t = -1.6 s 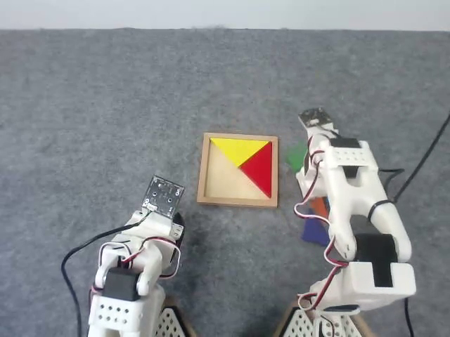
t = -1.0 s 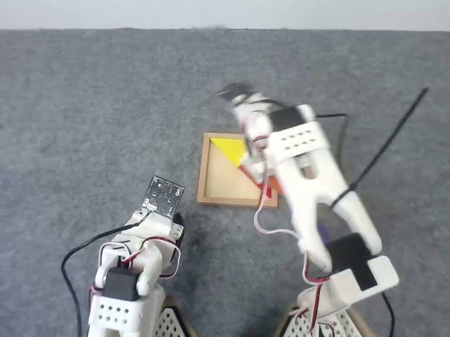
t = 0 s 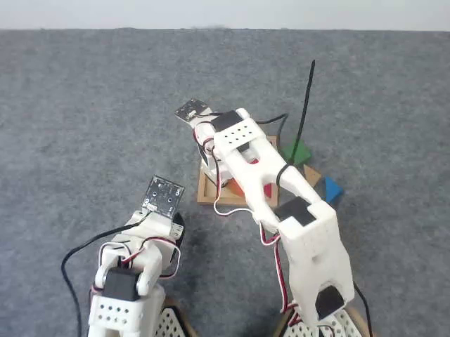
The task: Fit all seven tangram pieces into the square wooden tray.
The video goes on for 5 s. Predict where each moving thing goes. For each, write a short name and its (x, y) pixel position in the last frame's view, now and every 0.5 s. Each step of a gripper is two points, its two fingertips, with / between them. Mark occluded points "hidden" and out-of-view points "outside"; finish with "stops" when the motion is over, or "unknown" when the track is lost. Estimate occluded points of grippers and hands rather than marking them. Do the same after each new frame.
orange parallelogram: (240, 183) (240, 182) (241, 182) (242, 181) (242, 180) (240, 178) (230, 170) (229, 168) (228, 168) (226, 167) (223, 165)
right gripper: (230, 185)/(243, 173) (229, 184)/(243, 173) (229, 184)/(245, 172) (234, 177)/(250, 166) (243, 171)/(254, 163) (253, 190)/(258, 186) (242, 179)/(247, 175) (238, 174)/(243, 170) (238, 172)/(243, 168) (231, 170)/(236, 166) (221, 168)/(226, 164)

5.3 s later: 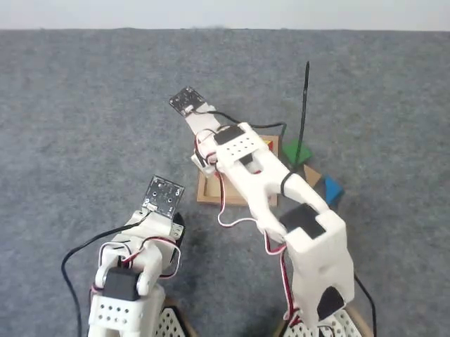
right gripper: (215, 167)/(220, 163) (237, 168)/(244, 164) (285, 175)/(295, 171) (299, 183)/(317, 176) (301, 182)/(322, 175) (304, 181)/(325, 174) (303, 180)/(323, 173) (300, 179)/(319, 171) (300, 179)/(319, 172) (301, 178)/(319, 172) (301, 179)/(315, 174)

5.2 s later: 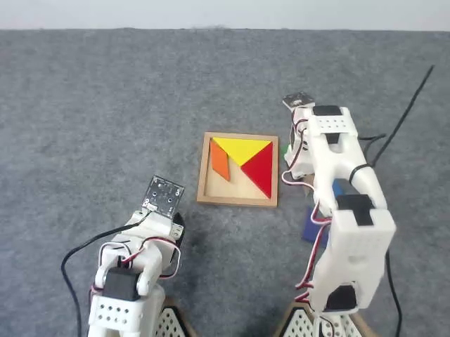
orange parallelogram: (220, 161) (220, 161) (220, 161) (220, 163) (219, 164) (219, 164) (217, 162) (213, 158) (212, 157) (212, 156) (212, 152)
small tan triangle: (307, 183) (271, 177) (234, 172) (233, 176) (234, 176) (234, 175) (229, 167) hidden (226, 162) hidden hidden
right gripper: (302, 179)/(314, 176) (265, 174)/(277, 170) (229, 170)/(240, 165) (227, 173)/(240, 167) (227, 158)/(240, 152) (245, 191)/(251, 187) (236, 178)/(242, 174) (232, 174)/(237, 170) (248, 173)/(253, 170) (228, 181)/(233, 177) (220, 175)/(226, 171)

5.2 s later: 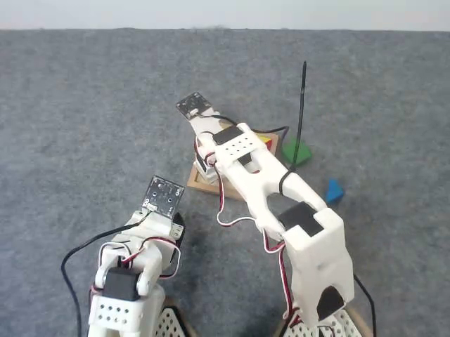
orange parallelogram: (212, 150) (212, 160) (214, 177) (216, 183) stops
green square: (297, 152) (297, 152) (297, 152) hidden hidden (293, 157) (274, 173) (256, 189) (245, 199) stops
square wooden tray: (235, 164) (235, 170) (239, 181) (240, 185) stops
large yellow triangle: (240, 142) (238, 149) (236, 160) stops
large red triangle: (257, 166) (257, 167) (262, 180) (262, 180) (262, 180) (262, 180) hidden hidden hidden (262, 180) hidden
right gripper: (217, 173)/(223, 168) (227, 188)/(233, 184) (248, 196)/(254, 192) (271, 179)/(281, 174) (286, 160)/(303, 153) (280, 162)/(304, 152) (262, 176)/(286, 167) (244, 191)/(267, 183) (233, 198)/(257, 196) (233, 194)/(257, 204) (235, 194)/(260, 201)

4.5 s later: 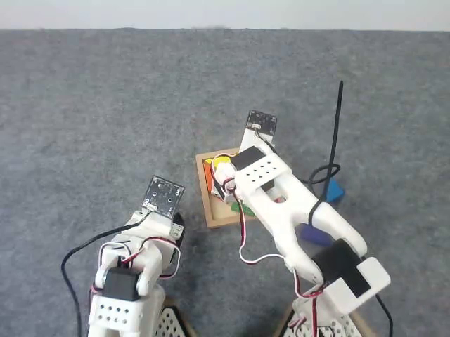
purple triangle: (316, 231) (316, 231) hidden hidden hidden (316, 231) (316, 231) hidden hidden hidden (311, 241)
right gripper: (233, 194)/(257, 204) (235, 194)/(260, 201) (259, 219)/(265, 215) (257, 219)/(262, 215) (253, 213)/(259, 209) (294, 209)/(302, 206) (309, 221)/(324, 214) (302, 233)/(324, 223) (298, 236)/(323, 226) stops

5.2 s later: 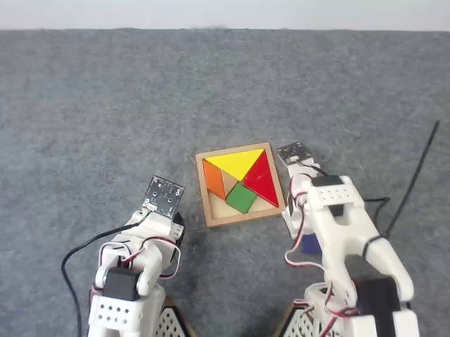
purple triangle: (311, 241) hidden hidden hidden (309, 236) (306, 232) (303, 228) (302, 227) (302, 226) hidden hidden
right gripper: (297, 234)/(320, 226) (298, 246)/(317, 234) (299, 258)/(315, 242) (299, 249)/(315, 235) (298, 239)/(313, 228) (293, 230)/(311, 223) (288, 222)/(308, 217) (287, 223)/(308, 220) (287, 223)/(306, 220) (276, 220)/(293, 215) (261, 216)/(277, 209)

